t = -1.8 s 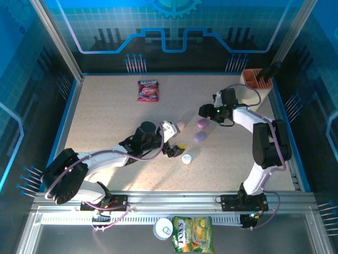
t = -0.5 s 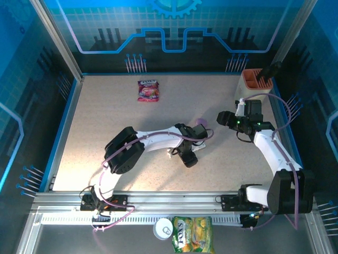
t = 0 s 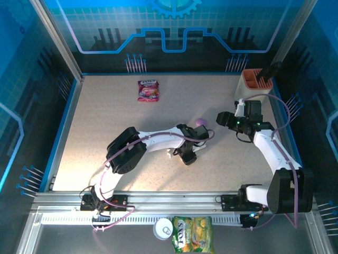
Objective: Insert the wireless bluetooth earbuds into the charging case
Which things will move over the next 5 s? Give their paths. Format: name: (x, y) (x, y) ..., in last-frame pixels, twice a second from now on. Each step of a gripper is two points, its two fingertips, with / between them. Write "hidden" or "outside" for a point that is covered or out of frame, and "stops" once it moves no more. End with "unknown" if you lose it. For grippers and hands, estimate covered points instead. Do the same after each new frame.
white earbud charging case: hidden hidden hidden (187, 125) (187, 124) (188, 123) (188, 122) (189, 123) (190, 126) (184, 135) (179, 141)
robot's left gripper: (183, 154)/(188, 161) (181, 139)/(188, 143) (179, 128)/(185, 126) (183, 125)/(187, 121) (186, 124)/(189, 119) (186, 125)/(189, 120) (182, 127)/(188, 119) (162, 103)/(176, 110) (171, 127)/(178, 146) (177, 141)/(177, 157) (181, 148)/(180, 157)
robot's right gripper: (218, 118)/(228, 122) (217, 120)/(226, 121) (198, 131)/(209, 124) (185, 133)/(192, 125) (184, 128)/(189, 123) (186, 126)/(189, 123) (187, 125)/(189, 124) (193, 123)/(194, 122) (191, 129)/(192, 128) (187, 140)/(188, 138) (182, 144)/(181, 142)

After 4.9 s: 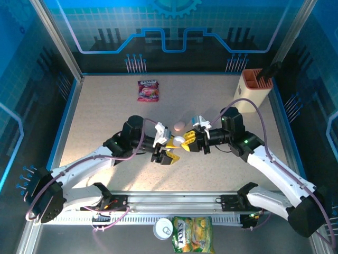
white earbud charging case: (179, 141) (179, 142) (179, 143) (178, 140) (176, 138) (172, 137) (160, 135) (145, 136) stops
robot's left gripper: (181, 147)/(179, 158) (181, 147)/(181, 154) (181, 147)/(181, 150) (180, 140)/(180, 144) (177, 143)/(178, 146) (175, 141)/(177, 144) (161, 140)/(163, 143) (147, 138)/(150, 140) stops
robot's right gripper: (182, 144)/(182, 142) (182, 146)/(181, 143) (182, 146)/(181, 144) (181, 140)/(183, 132) (182, 130)/(187, 123) (187, 124)/(196, 119) (181, 141)/(191, 139) (166, 147)/(174, 146) (165, 152)/(171, 151) (168, 154)/(172, 153) (169, 154)/(171, 153)

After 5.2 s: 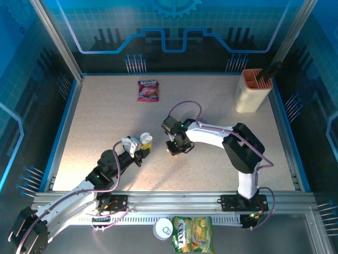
white earbud charging case: (146, 138) (149, 139) (150, 139) (150, 139) (150, 139) (149, 138) (150, 138) (153, 138) (158, 136) (162, 132) (162, 132)
white wireless earbud one: (175, 154) (190, 156) (187, 156) (185, 156) (185, 156) (185, 156) (185, 156) hidden hidden hidden hidden
robot's left gripper: (148, 140)/(151, 143) (151, 142)/(153, 145) (152, 142)/(154, 144) (152, 142)/(154, 144) (151, 141)/(154, 144) (151, 141)/(154, 143) (151, 141)/(154, 144) (153, 142)/(156, 145) (162, 136)/(164, 139) stops
robot's right gripper: (174, 152)/(176, 152) (188, 155)/(192, 154) (182, 155)/(188, 154) (177, 155)/(184, 154) (179, 152)/(184, 150) (181, 156)/(186, 153) (182, 156)/(185, 154) (182, 149)/(184, 148) (176, 131)/(179, 131) (163, 132)/(164, 130) (160, 131)/(162, 130)

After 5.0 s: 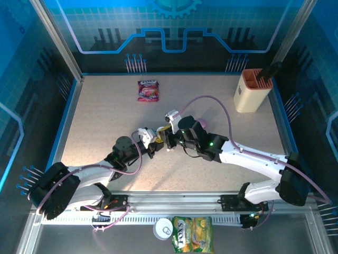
robot's right gripper: (160, 131)/(162, 130) (160, 132)/(162, 131) (159, 128)/(160, 127) (160, 129)/(161, 128) (160, 129)/(161, 128) (161, 131)/(162, 130) (160, 132)/(162, 131) (161, 133)/(168, 127) (166, 134)/(171, 130) (163, 134)/(168, 130) (162, 134)/(168, 130)

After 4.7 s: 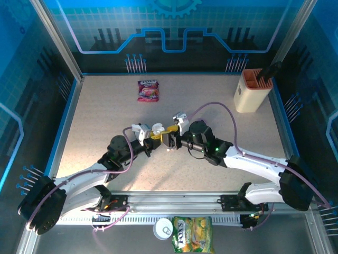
white earbud charging case: (158, 129) (159, 129) (159, 130) (158, 132) (147, 136) (129, 128) (128, 128) (128, 128) (128, 127) (131, 127) (133, 126)
white wireless earbud one: (158, 131) (158, 131) (158, 132) (157, 134) (146, 138) (129, 130) (128, 130) (128, 130) (128, 130) (131, 129) (133, 129)
white wireless earbud two: (170, 150) (170, 150) (170, 150) (170, 150) (170, 150) (170, 150) (170, 150) (170, 150) (173, 152) (184, 159) (190, 163)
robot's left gripper: (161, 133)/(163, 135) (162, 134)/(164, 136) (162, 134)/(164, 137) (161, 135)/(163, 137) (151, 140)/(153, 142) (129, 131)/(132, 131) (128, 130)/(130, 130) (128, 129)/(131, 129) (132, 131)/(135, 131) (135, 130)/(137, 131) (137, 130)/(139, 131)
robot's right gripper: (161, 134)/(167, 130) (162, 133)/(169, 129) (160, 136)/(166, 131) (164, 135)/(172, 130) (169, 134)/(178, 130) (164, 147)/(171, 140) (168, 151)/(172, 145) (169, 154)/(171, 149) (169, 153)/(171, 151) (176, 150)/(178, 148) (189, 165)/(193, 162)

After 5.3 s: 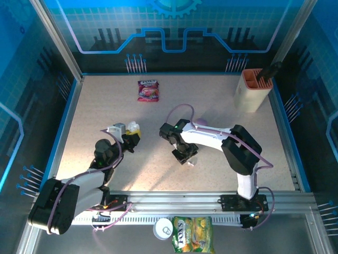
white earbud charging case: (134, 126) (134, 126) (134, 127) (135, 127) (135, 127) (135, 127) (136, 127) (150, 131) (167, 135) (178, 137) (178, 137)
white wireless earbud one: (133, 129) (133, 129) (133, 129) (134, 129) (134, 129) (134, 129) (135, 129) (149, 133) (166, 137) (177, 139) (177, 139)
white wireless earbud two: (191, 164) (191, 164) (191, 164) (191, 164) (191, 164) (190, 164) hidden hidden hidden (182, 135) (181, 135)
robot's left gripper: (137, 130)/(139, 131) (137, 130)/(139, 131) (137, 130)/(140, 131) (138, 130)/(140, 131) (138, 130)/(140, 131) (138, 130)/(140, 131) (138, 130)/(140, 131) (154, 131)/(156, 133) (173, 137)/(175, 139) (180, 140)/(181, 143) (179, 139)/(181, 142)
robot's right gripper: (185, 161)/(191, 157) (187, 165)/(192, 161) (188, 165)/(191, 162) (187, 165)/(192, 161) (188, 165)/(192, 161) (188, 165)/(191, 162) (190, 161)/(192, 159) (190, 147)/(192, 146) (189, 137)/(191, 137) (184, 134)/(186, 134) (182, 133)/(183, 133)

